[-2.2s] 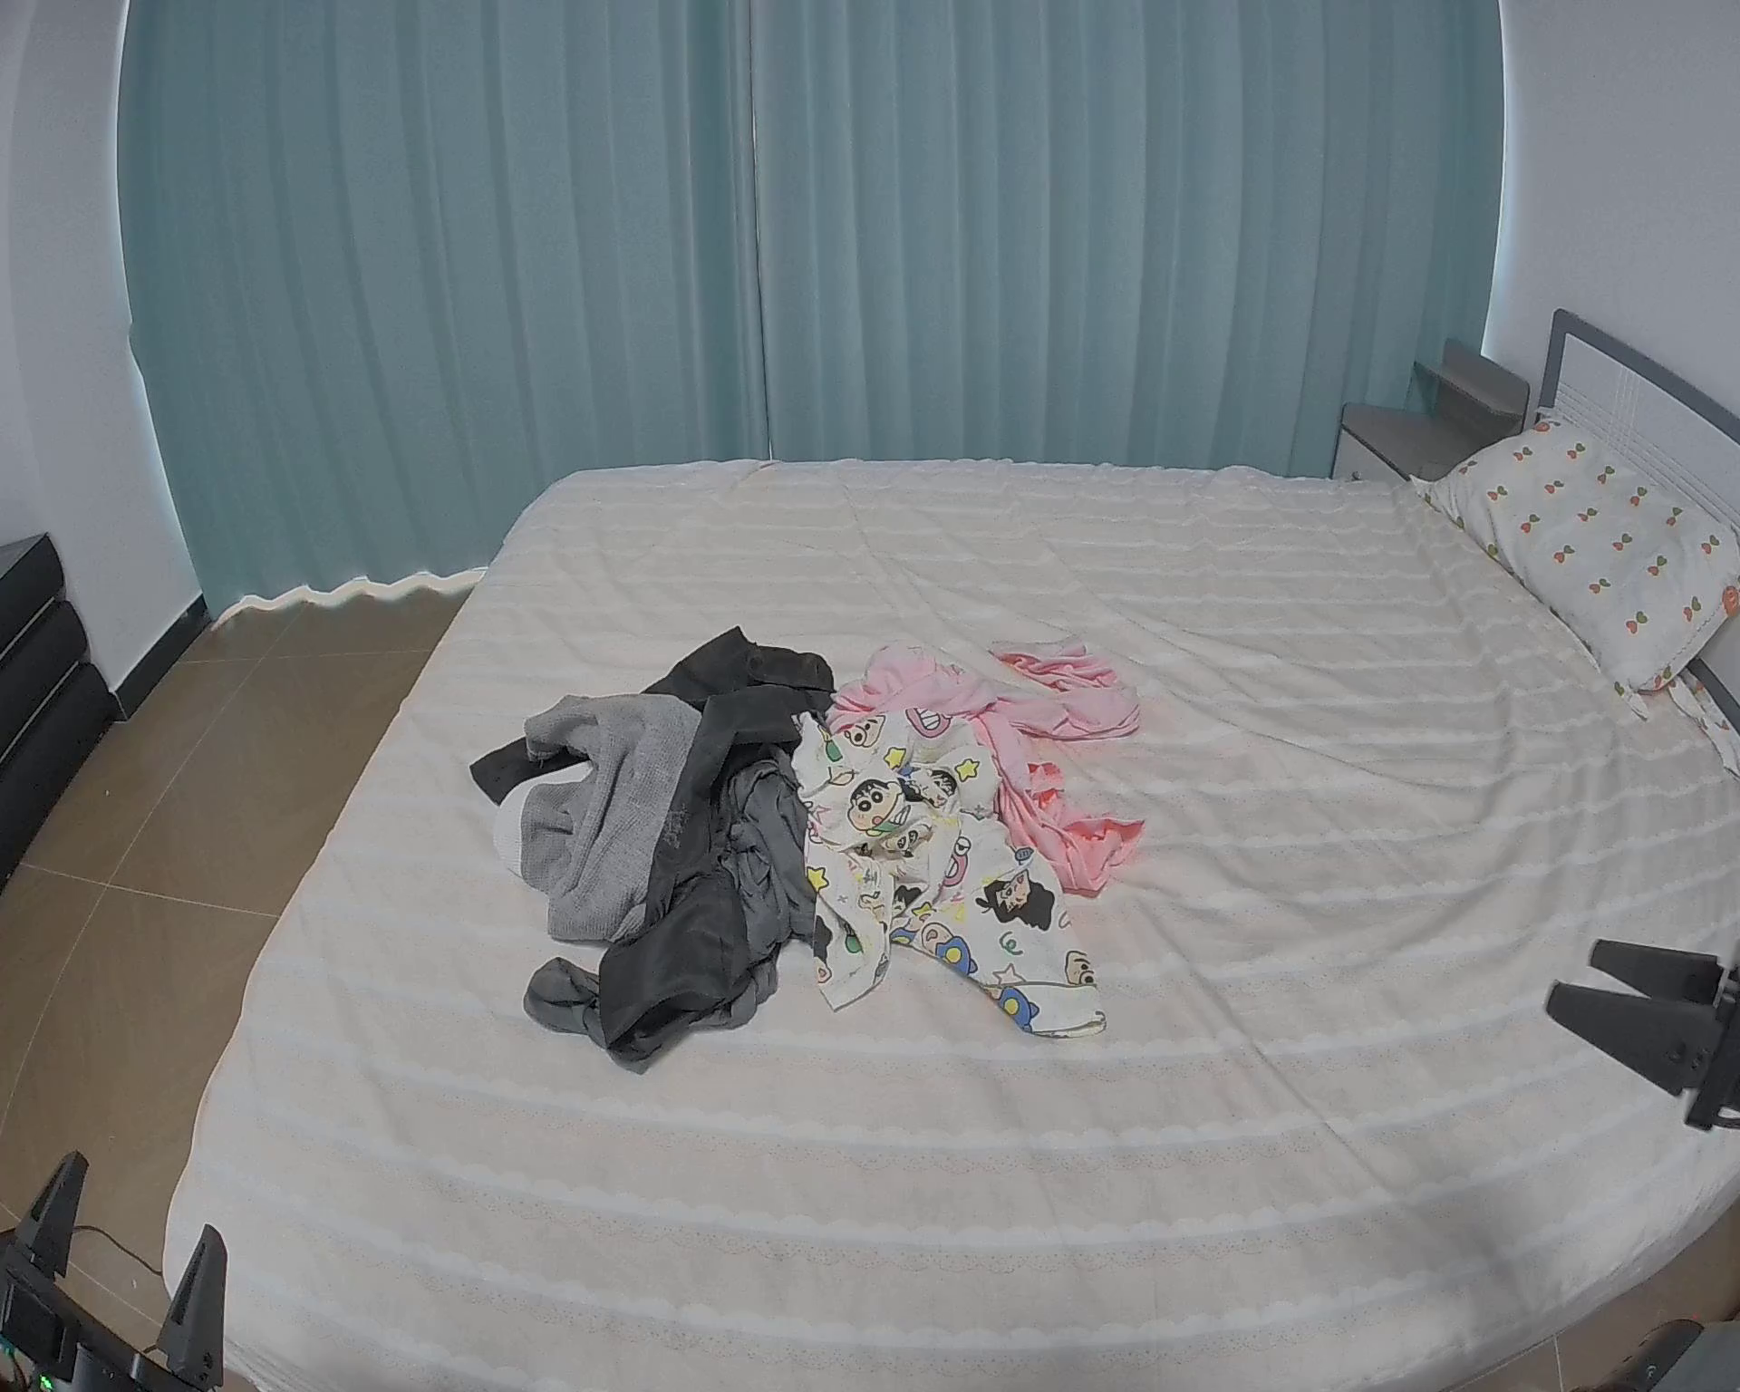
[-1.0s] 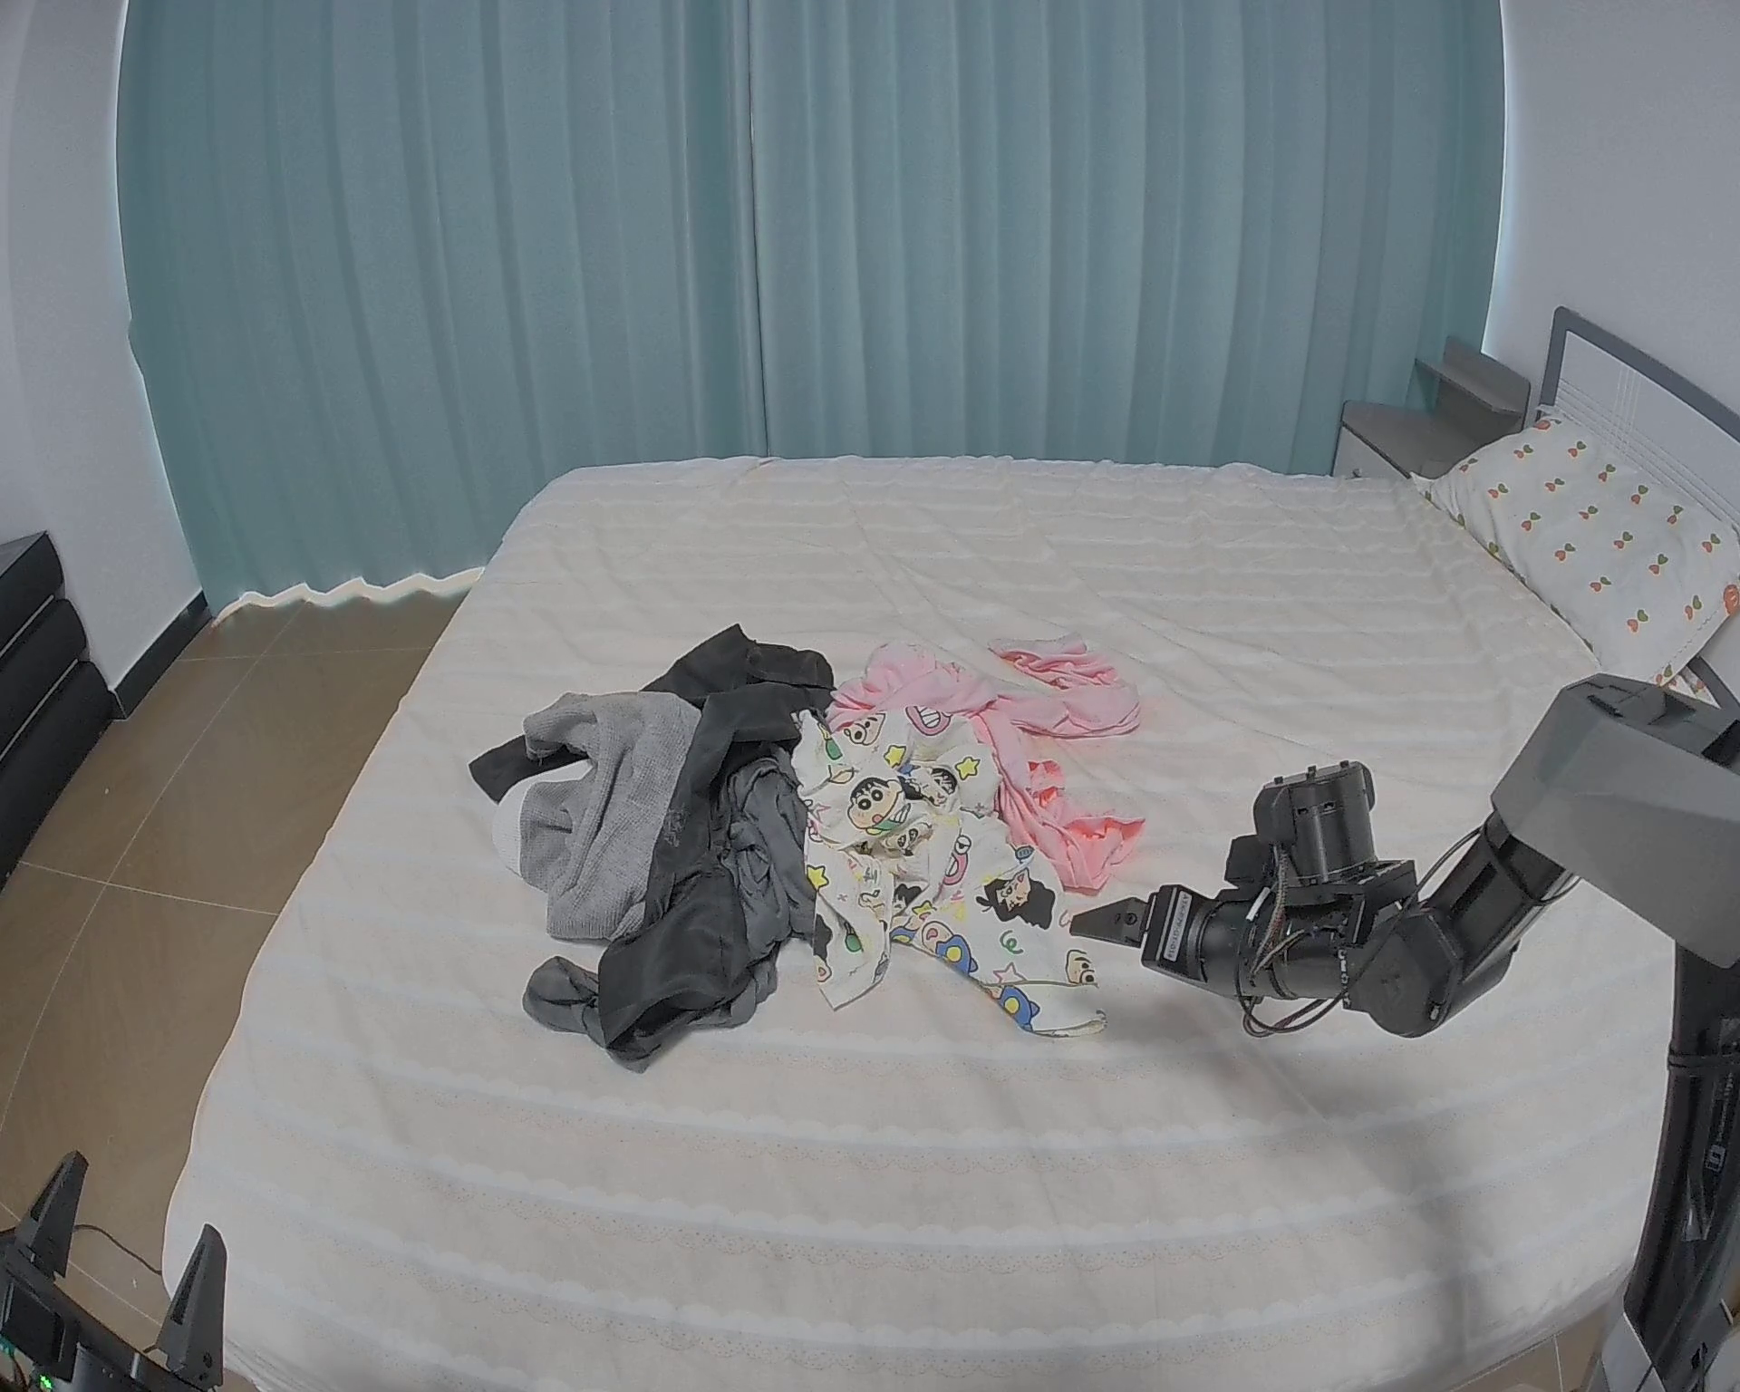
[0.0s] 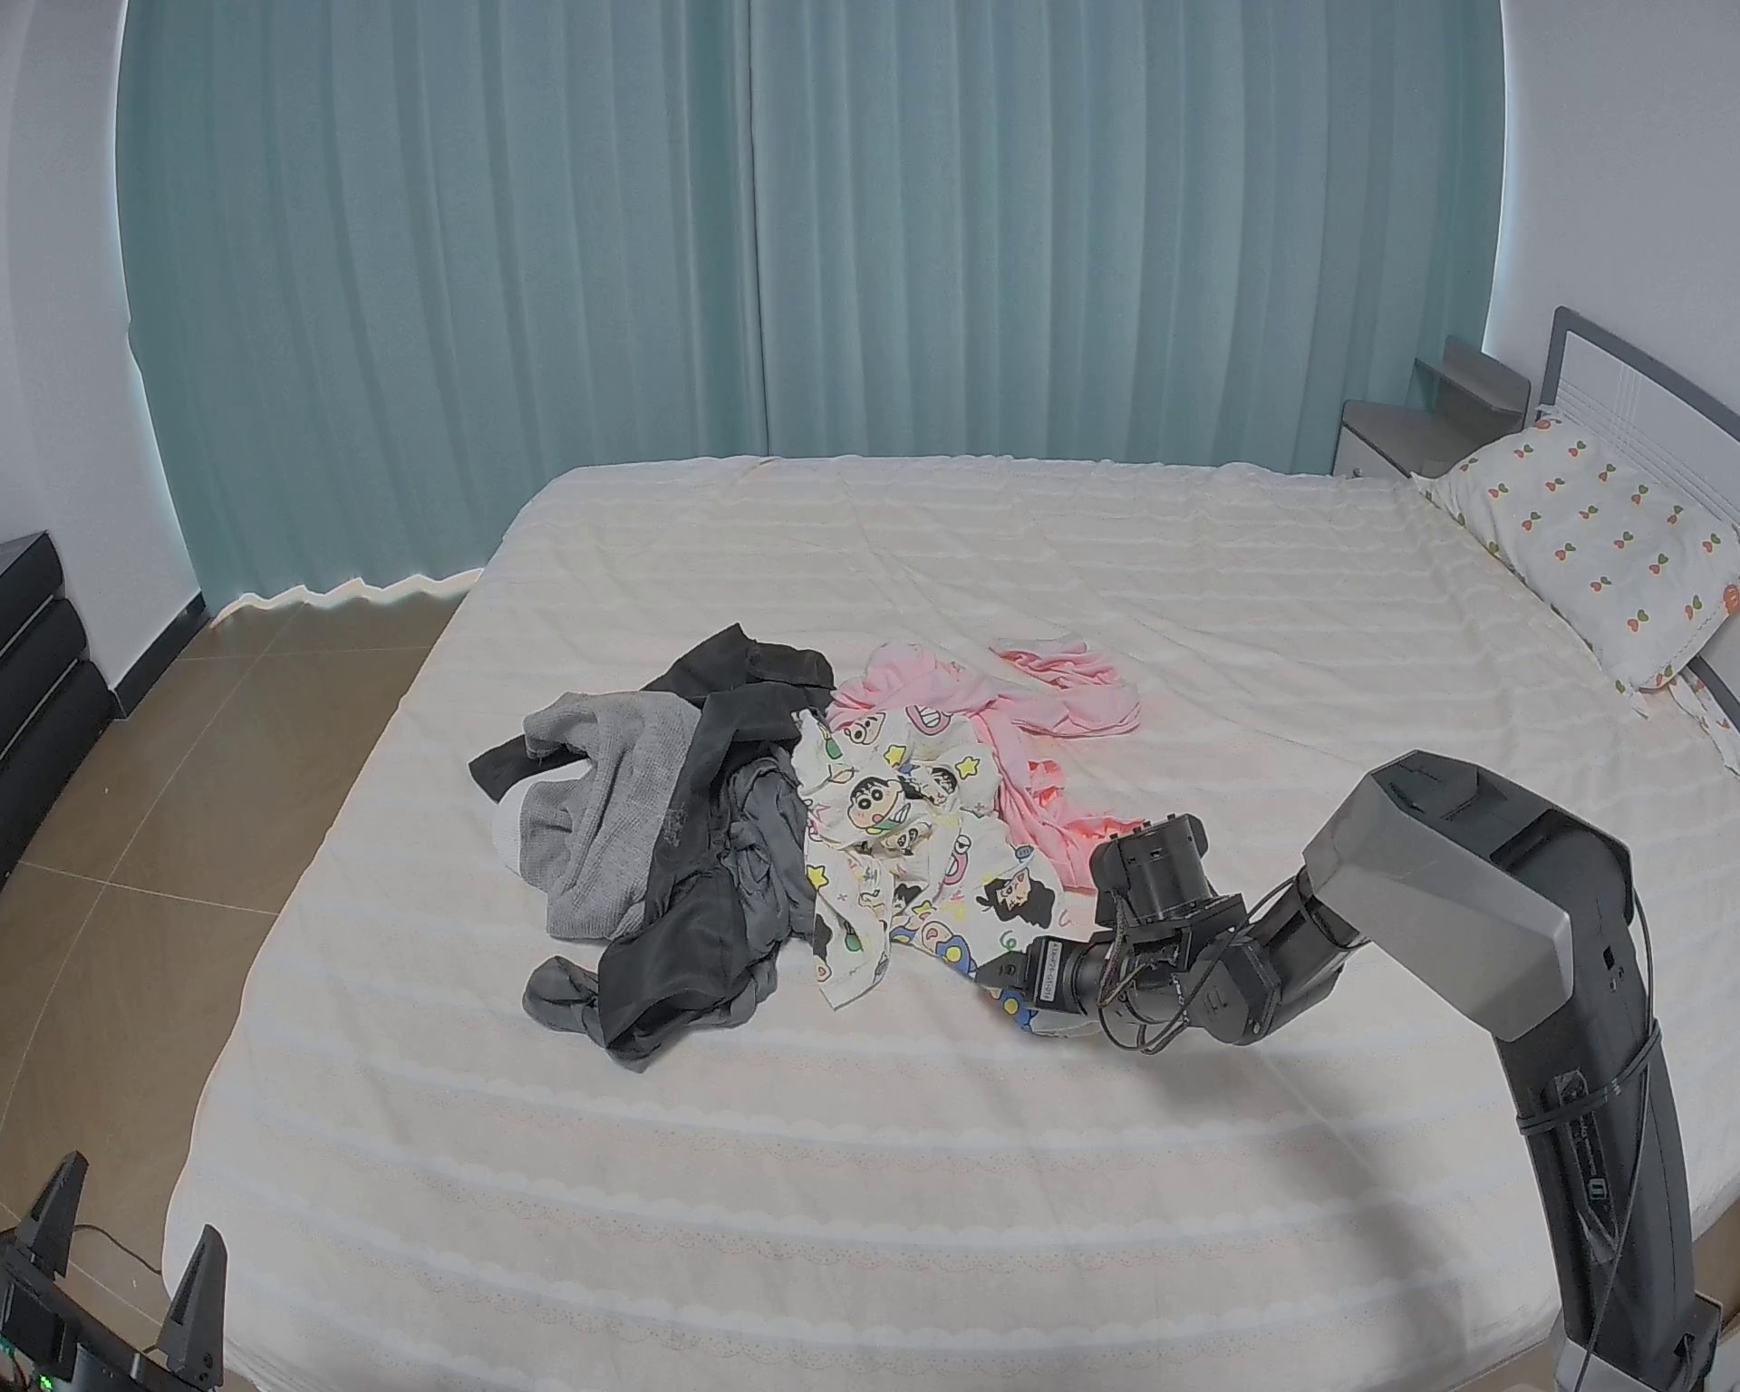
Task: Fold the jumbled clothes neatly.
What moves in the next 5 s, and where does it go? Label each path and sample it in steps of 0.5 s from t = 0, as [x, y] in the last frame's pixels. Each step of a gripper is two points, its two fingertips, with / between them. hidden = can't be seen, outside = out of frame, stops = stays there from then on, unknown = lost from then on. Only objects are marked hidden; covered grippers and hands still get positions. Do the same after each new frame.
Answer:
white cartoon-print pajama shirt: [935, 865] [935, 865] [948, 866] [964, 870] [982, 884] [1001, 897] [1036, 930] [1064, 960] [1067, 964] [1071, 960] [1085, 956]
robot's left gripper: [86, 1160]/[212, 1230] [86, 1160]/[212, 1230] [86, 1160]/[212, 1230] [86, 1159]/[213, 1231] [30, 1031]/[137, 1153] [332, 976]/[437, 1113] [664, 1008]/[782, 1101] [829, 1085]/[937, 1145] [822, 1051]/[931, 1098] [884, 1045]/[890, 1047] [775, 1089]/[780, 1090]
robot's right gripper: [984, 975]/[1080, 992] [1024, 984]/[1030, 986] [1047, 992]/[1053, 993] [1126, 933]/[1132, 933] [1179, 821]/[1183, 821] [1151, 772]/[1155, 772] [1118, 691]/[1121, 691] [1102, 601]/[1104, 603] [1102, 612]/[1104, 614] [1142, 602]/[1145, 605] [1271, 596]/[1274, 599]

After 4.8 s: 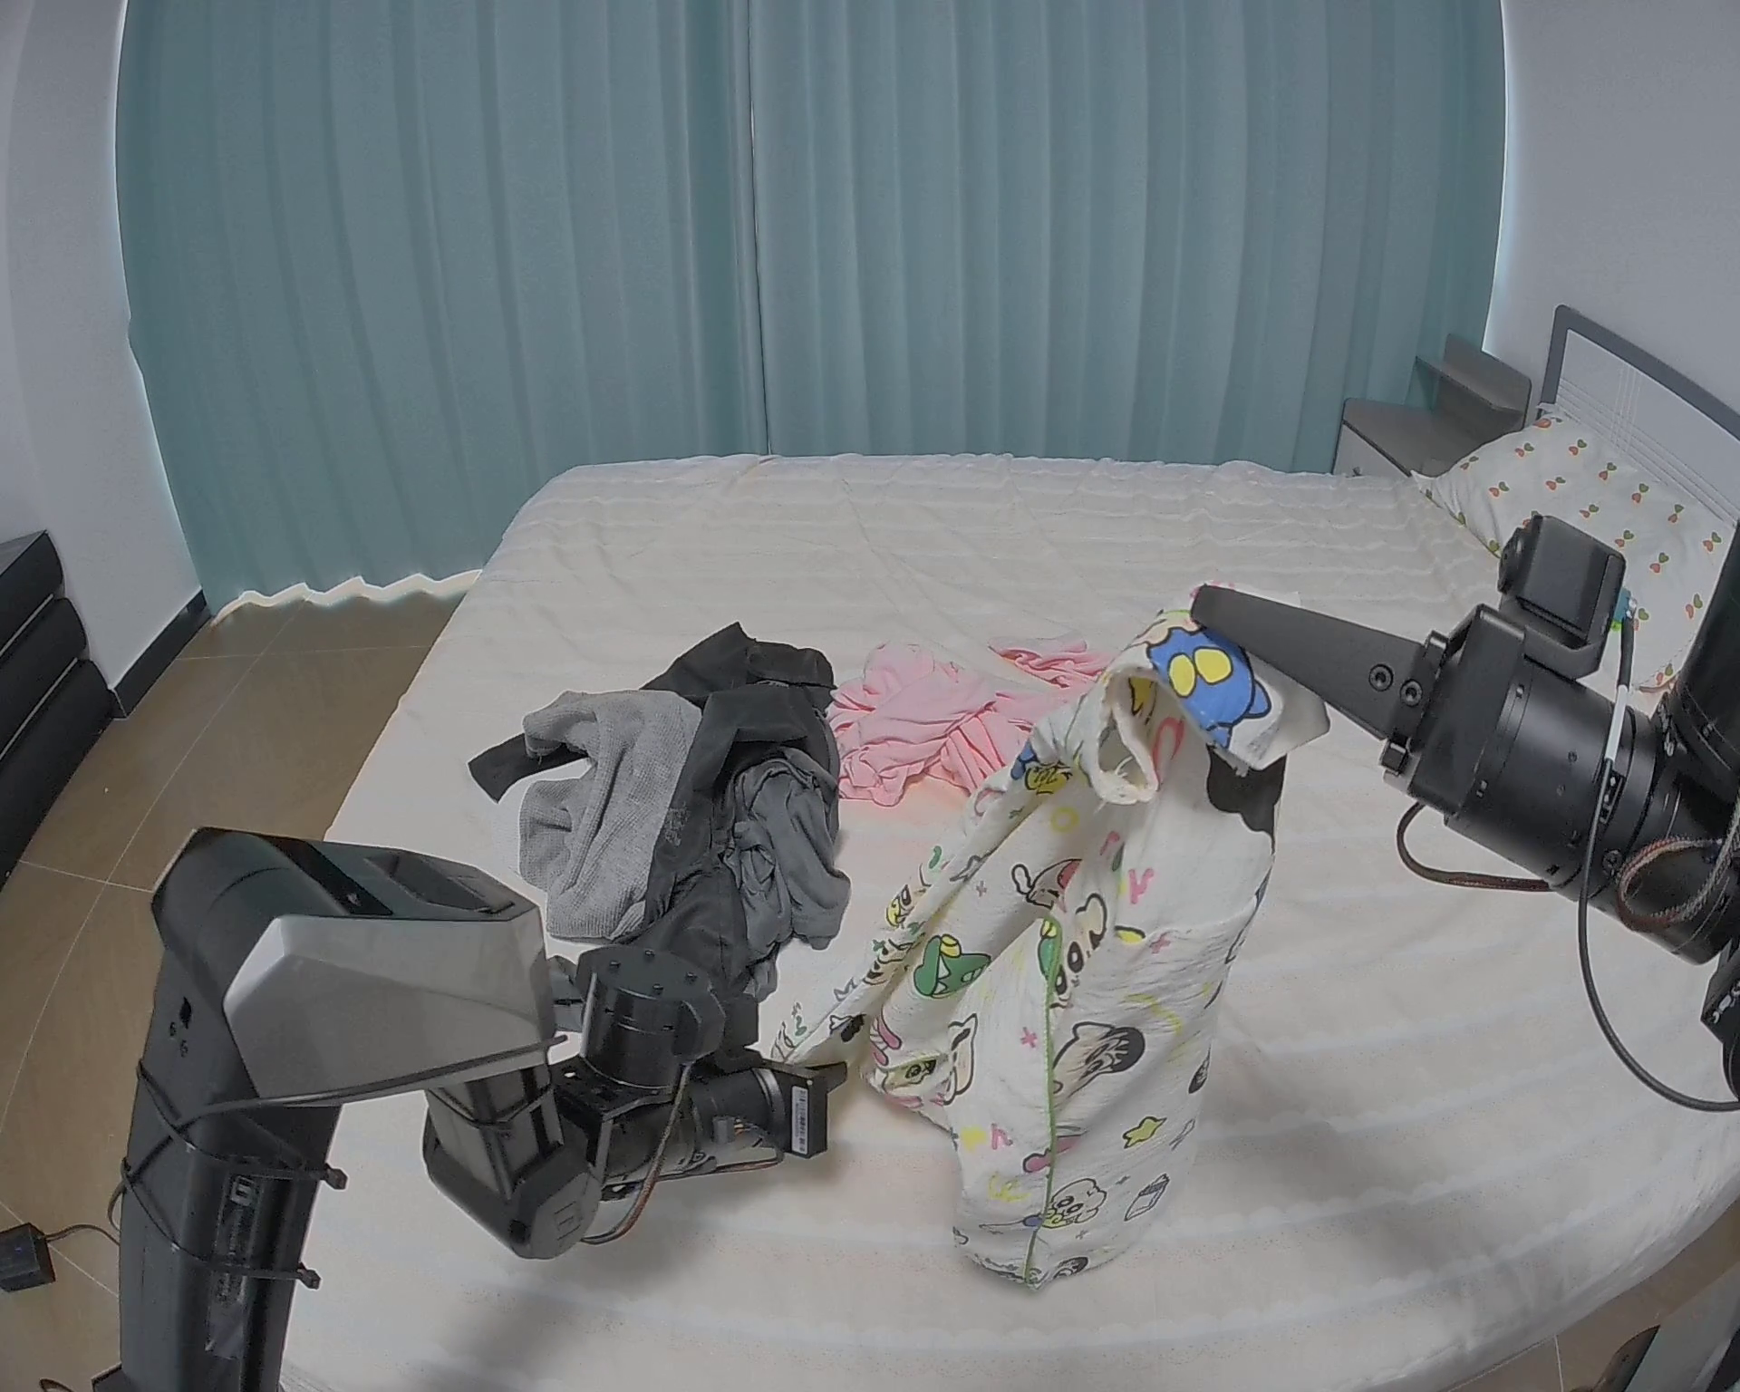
white cartoon-print pajama shirt: [1074, 957] [1093, 937] [1068, 846] [998, 728] [948, 778] [967, 796] [999, 779] [1021, 790] [1036, 785] [1045, 771] [1054, 756]
robot's left gripper: [821, 1072]/[826, 1073] [738, 1016]/[743, 1017] [634, 762]/[639, 761] [545, 489]/[551, 486] [541, 596]/[546, 593] [547, 625]/[553, 623] [541, 617]/[546, 614] [589, 617]/[594, 614] [602, 608]/[608, 605] [601, 594]/[607, 590] [566, 532]/[572, 527]
robot's right gripper: [1220, 599]/[1223, 602] [1318, 577]/[1321, 581] [1359, 404]/[1363, 409] [1370, 282]/[1373, 289] [1342, 459]/[1346, 465] [1345, 451]/[1348, 456] [1393, 376]/[1395, 383] [1432, 350]/[1433, 356] [1440, 333]/[1442, 340] [1440, 330]/[1441, 337] [1493, 261]/[1494, 268]

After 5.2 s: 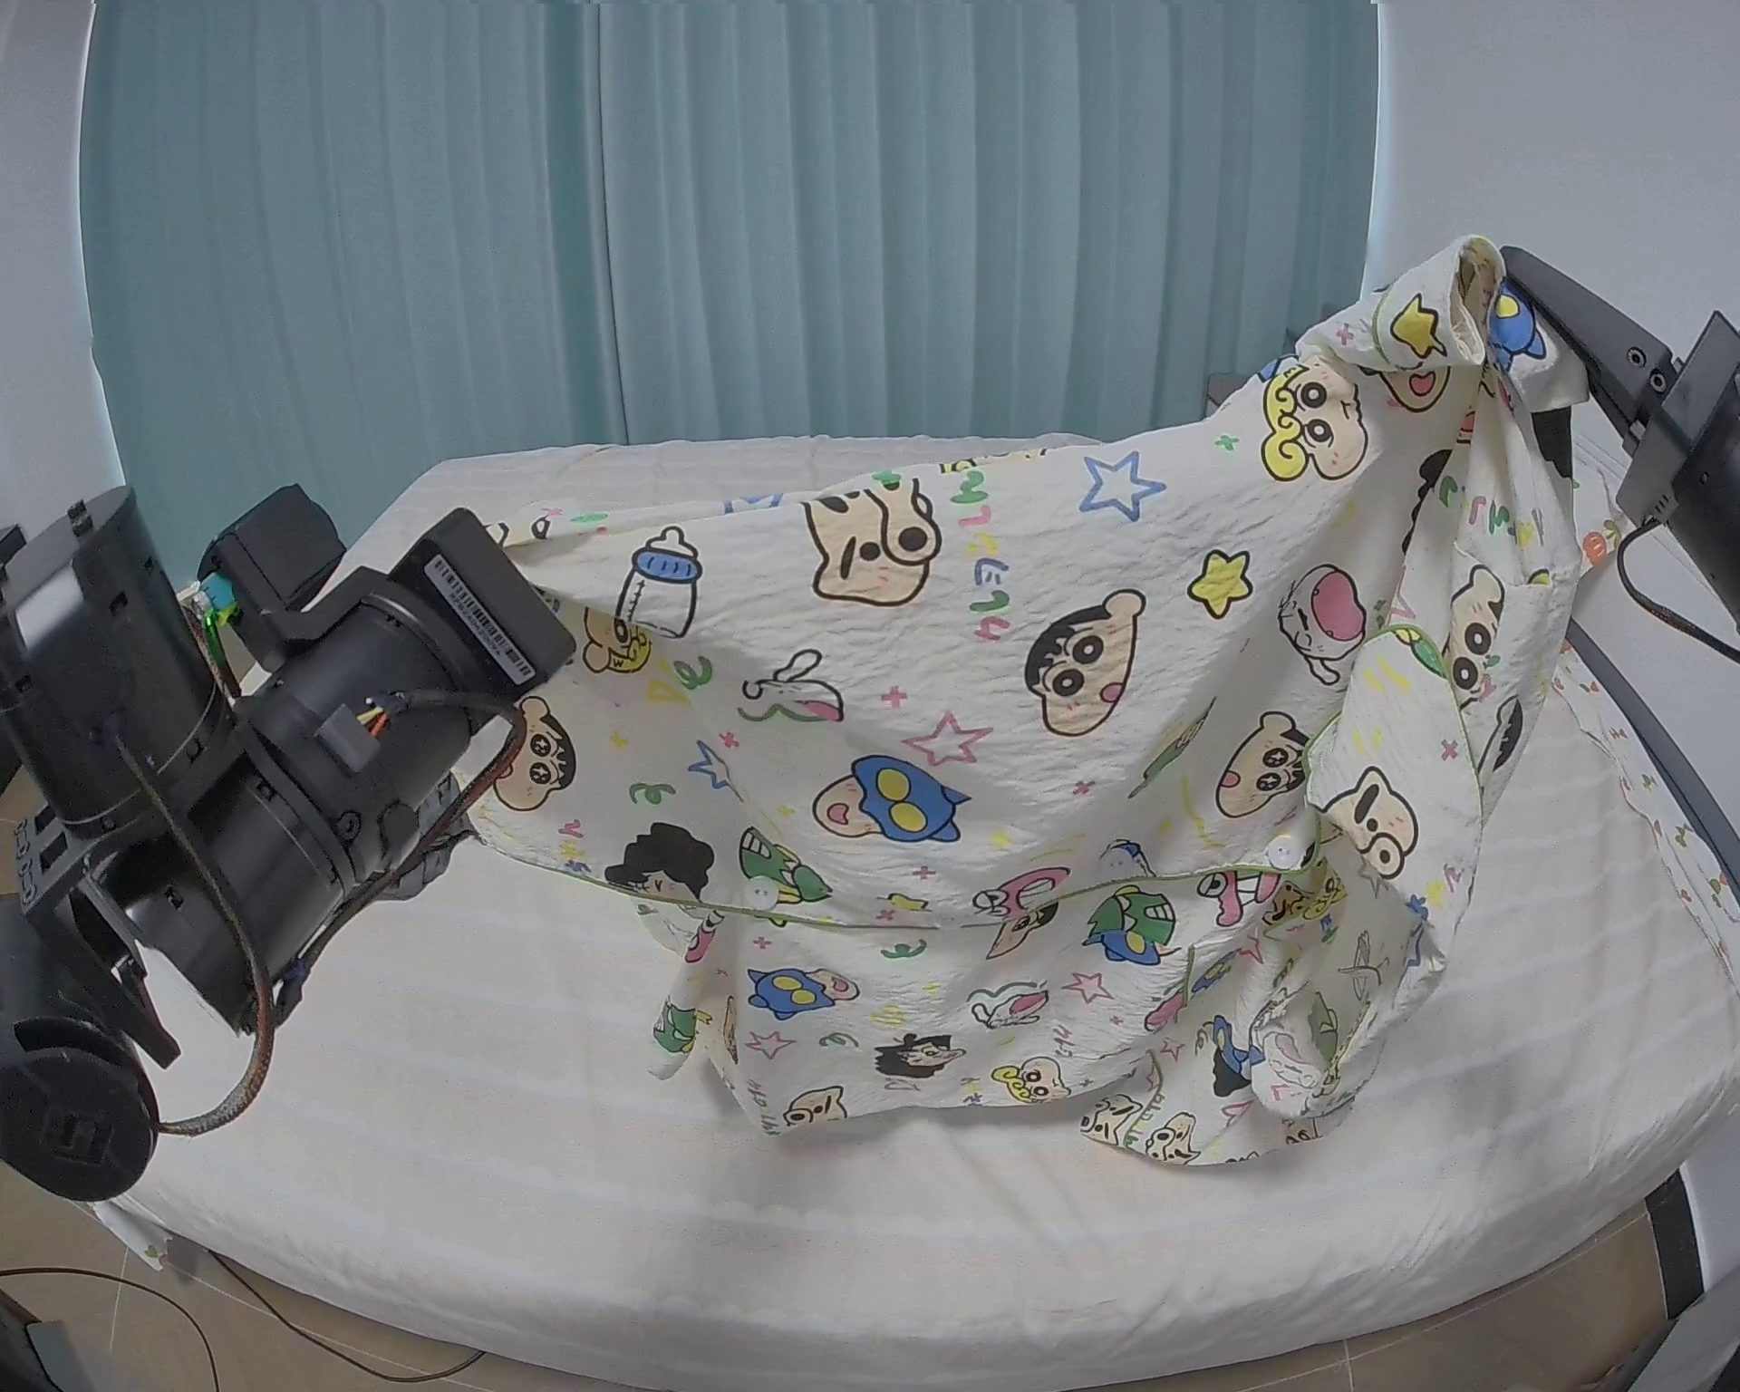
white cartoon-print pajama shirt: [1058, 750] [1090, 767] [1090, 835] [1082, 878] [1067, 883] [1053, 889] [1040, 924] [1019, 952] [996, 928] [1000, 958] [997, 999]
robot's left gripper: [575, 525]/[580, 521] [636, 578]/[642, 574] [671, 649]/[678, 645] [663, 710]/[669, 707] [605, 669]/[611, 665] [466, 619]/[472, 615] [427, 730]/[433, 728] [486, 825]/[492, 823] [531, 724]/[537, 721] [606, 701]/[612, 699] [683, 751]/[688, 749]
robot's right gripper: [1508, 257]/[1509, 265] [1505, 306]/[1506, 313] [1487, 423]/[1488, 429] [1490, 476]/[1491, 482] [1544, 436]/[1545, 441] [1636, 371]/[1633, 376] [1614, 493]/[1610, 497] [1499, 549]/[1499, 554] [1437, 543]/[1439, 548] [1392, 511]/[1394, 515] [1319, 582]/[1322, 585]

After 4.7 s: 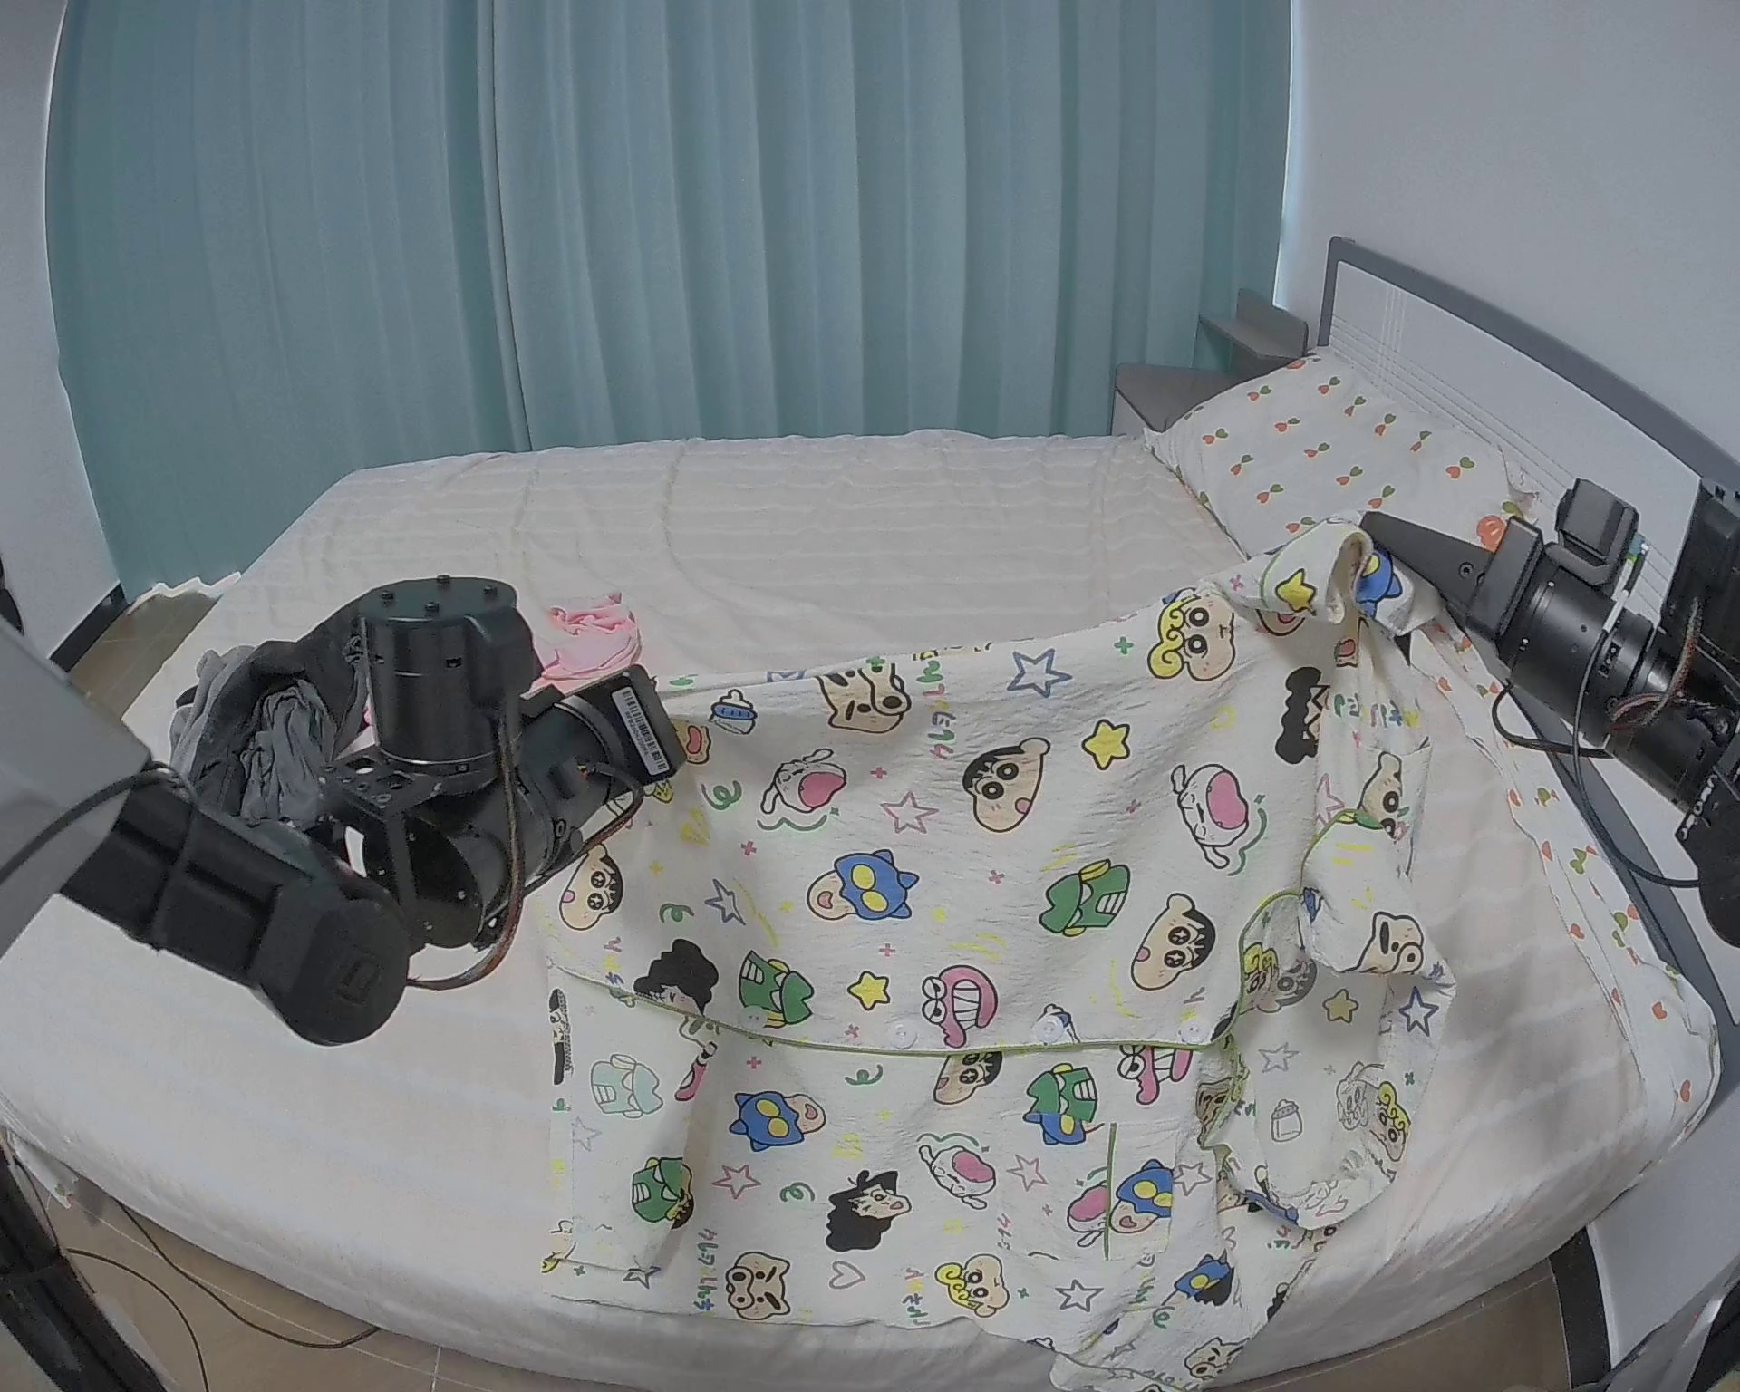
white cartoon-print pajama shirt: [1003, 971] [994, 1015] [989, 1043] [985, 1064] [984, 1075] [984, 1077] [984, 1077] [984, 1077] [986, 1076] [992, 1075] [1001, 1073]
robot's left gripper: [639, 708]/[645, 705] [695, 779]/[700, 777] [696, 822]/[706, 818] [638, 795]/[737, 754] [607, 809]/[702, 766] [581, 869]/[677, 818] [556, 973]/[637, 893] [624, 1011]/[699, 923] [628, 1023]/[703, 937] [623, 1034]/[699, 950] [627, 1033]/[702, 951]
robot's right gripper: [1363, 528]/[1366, 532] [1297, 622]/[1300, 625] [1244, 698]/[1249, 701] [1204, 668]/[1260, 724] [1237, 702]/[1289, 771] [1280, 797]/[1339, 856] [1331, 966]/[1396, 981] [1295, 1037]/[1361, 1040] [1290, 1025]/[1313, 1029] [1349, 993]/[1353, 994] [1406, 976]/[1409, 977]

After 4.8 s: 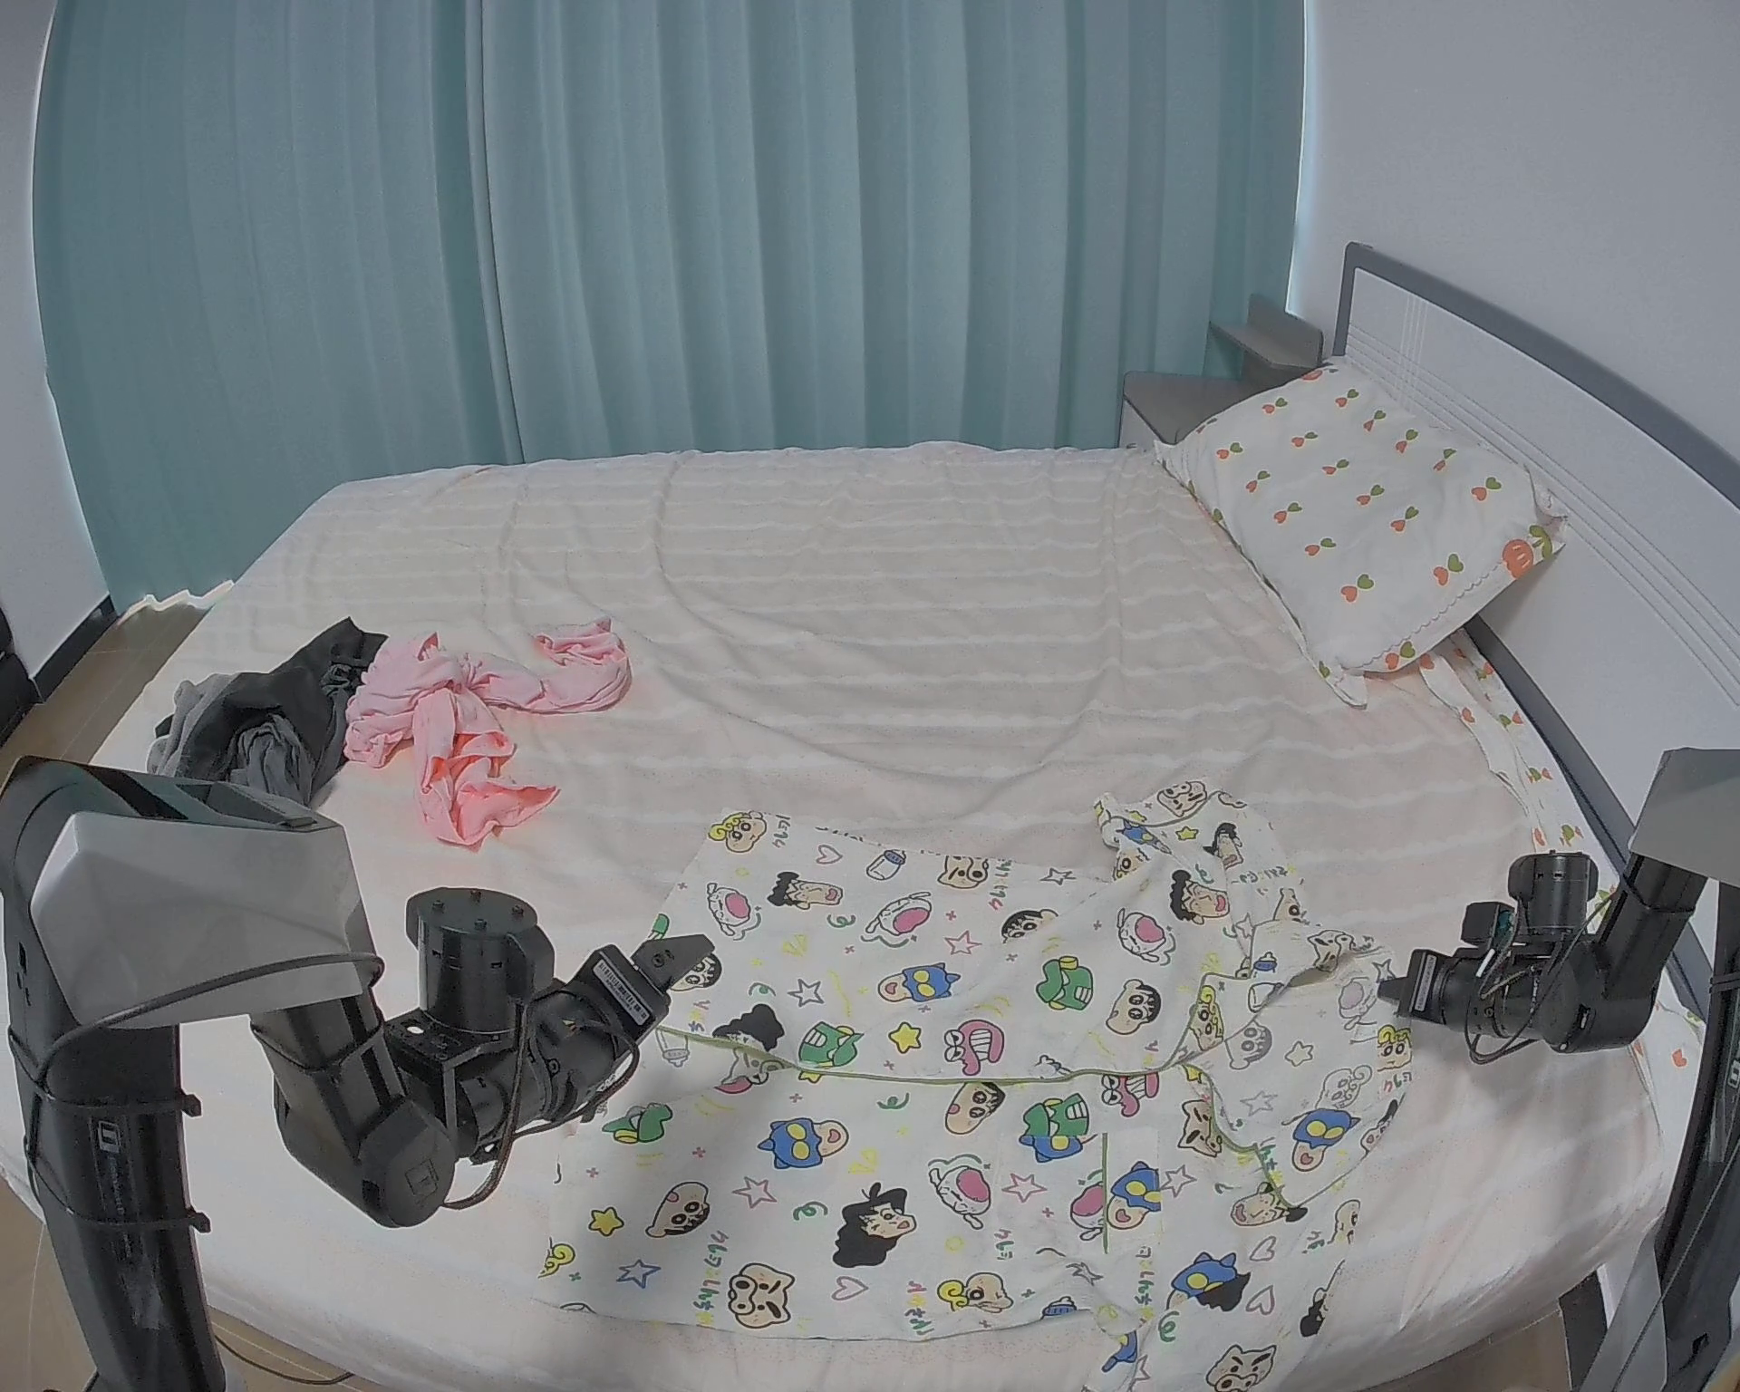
white cartoon-print pajama shirt: [995, 1074] [1009, 1073] [1022, 1071] [1022, 1059] [1017, 1045] [1014, 1033] [1014, 1033] [1009, 997] [1005, 967] stops
robot's left gripper: [626, 1033]/[702, 950] [626, 1039]/[701, 958] [630, 1049]/[706, 969] [629, 1053]/[705, 979] [633, 1097]/[713, 1029] [606, 1080]/[686, 1020] [629, 1156]/[720, 1104] [624, 1160]/[715, 1105] [594, 1135]/[698, 1091] [584, 1114]/[695, 1096] [598, 1130]/[711, 1122]
robot's right gripper: [1388, 985]/[1392, 986] [1419, 977]/[1422, 978] [1396, 966]/[1461, 991] [1362, 952]/[1429, 995] [1259, 1028]/[1328, 1069] [1238, 1044]/[1305, 1093] [1258, 1051]/[1327, 1098] [1256, 1087]/[1331, 1125] [1255, 1093]/[1330, 1129] [1238, 1113]/[1320, 1142] [1234, 1110]/[1318, 1138]

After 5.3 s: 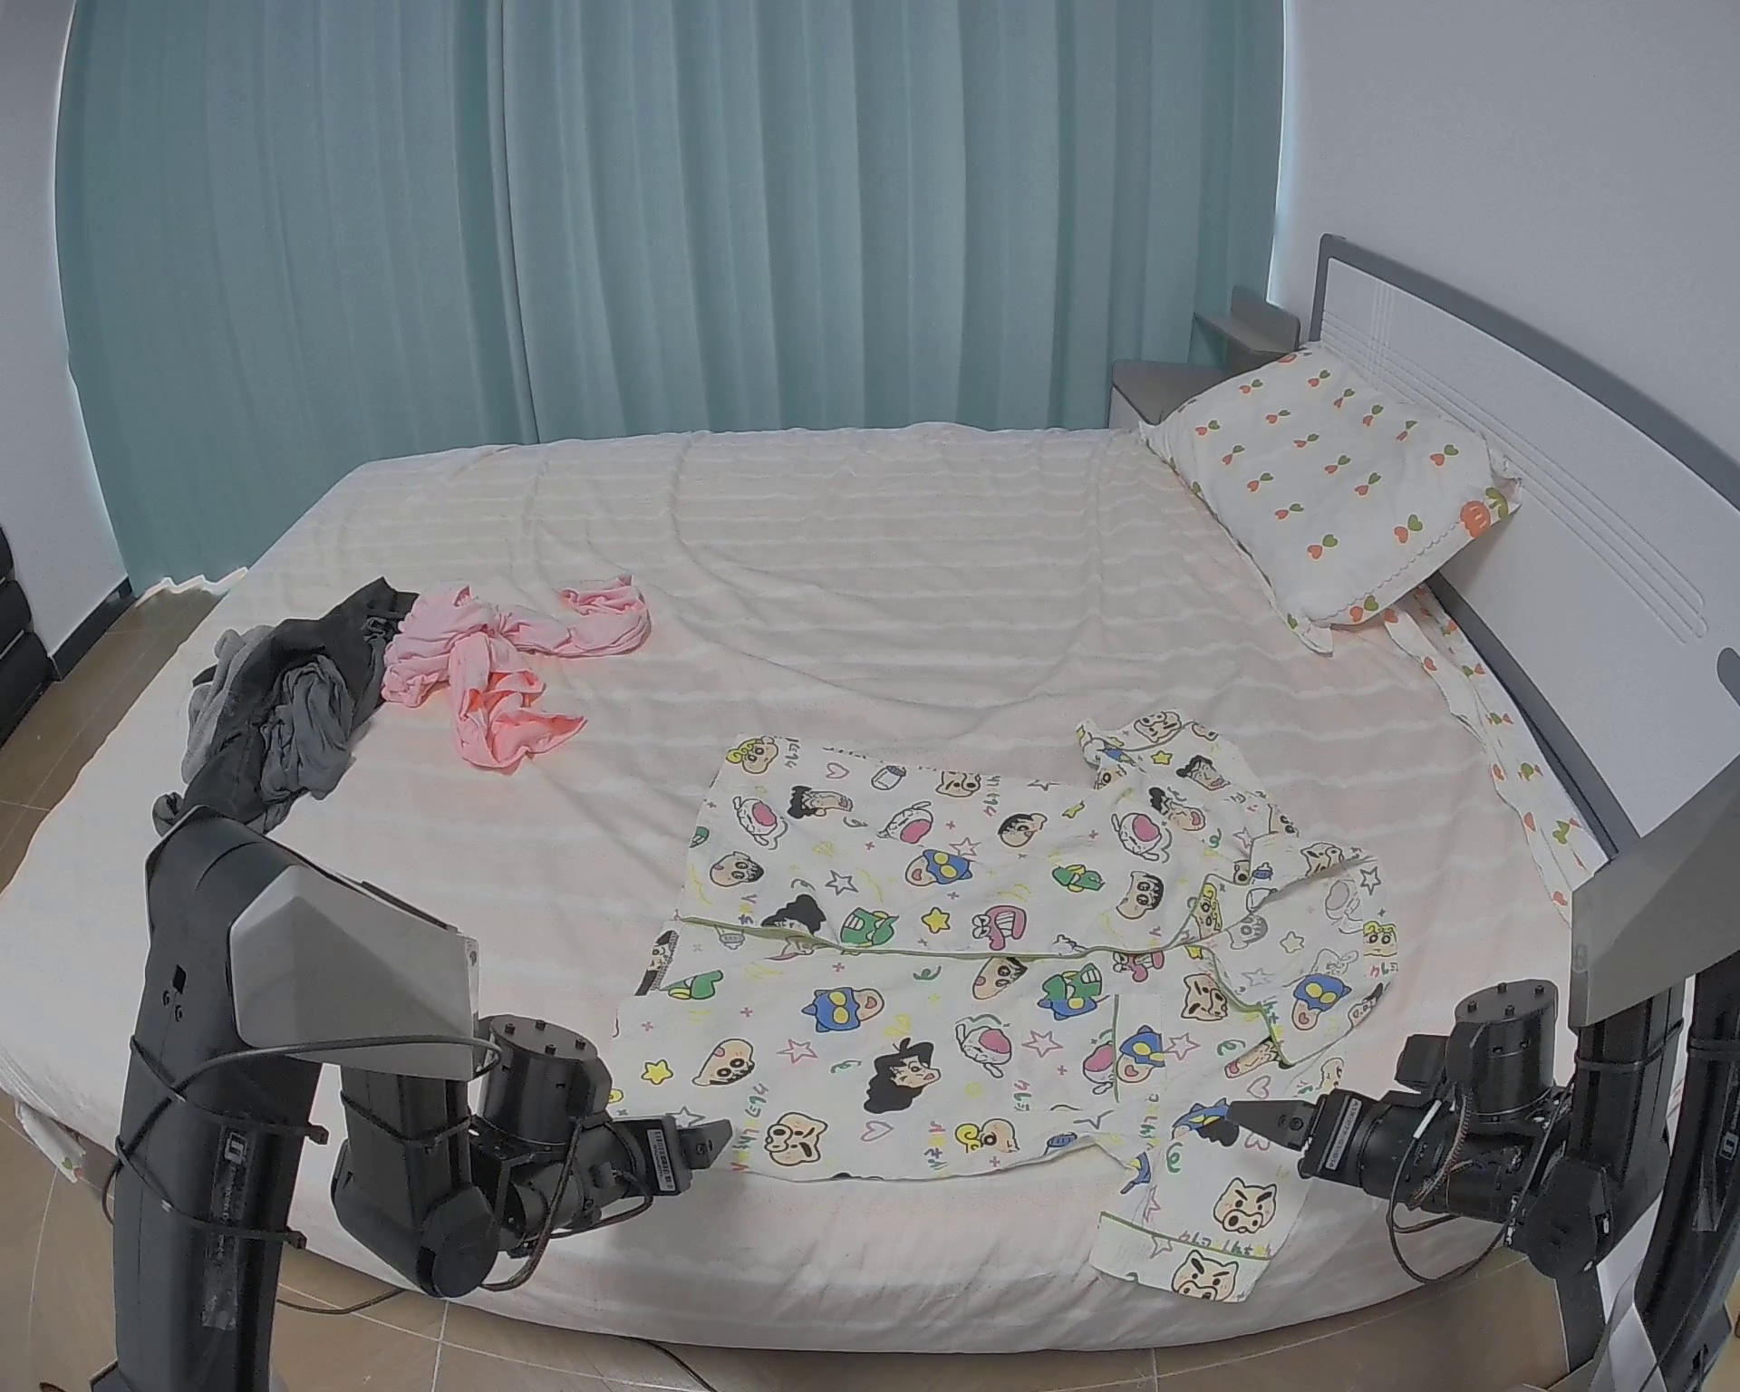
robot's left gripper: [612, 1132]/[716, 1126] [644, 1125]/[649, 1124] [626, 1104]/[631, 1103] [625, 1103]/[630, 1102] [625, 1115]/[630, 1114] [622, 1152]/[628, 1152] [616, 1184]/[621, 1184] [596, 1158]/[601, 1158] [523, 1116]/[619, 1103] [574, 1101]/[677, 1105] [608, 1119]/[718, 1136]
robot's right gripper: [1234, 1109]/[1319, 1137] [1245, 1159]/[1336, 1168] [1223, 1199]/[1314, 1197] [1202, 1194]/[1290, 1191] [1252, 1203]/[1256, 1203] [1285, 1200]/[1289, 1200] [1311, 1231]/[1315, 1230] [1312, 1215]/[1315, 1214] [1267, 1223]/[1345, 1210] stops

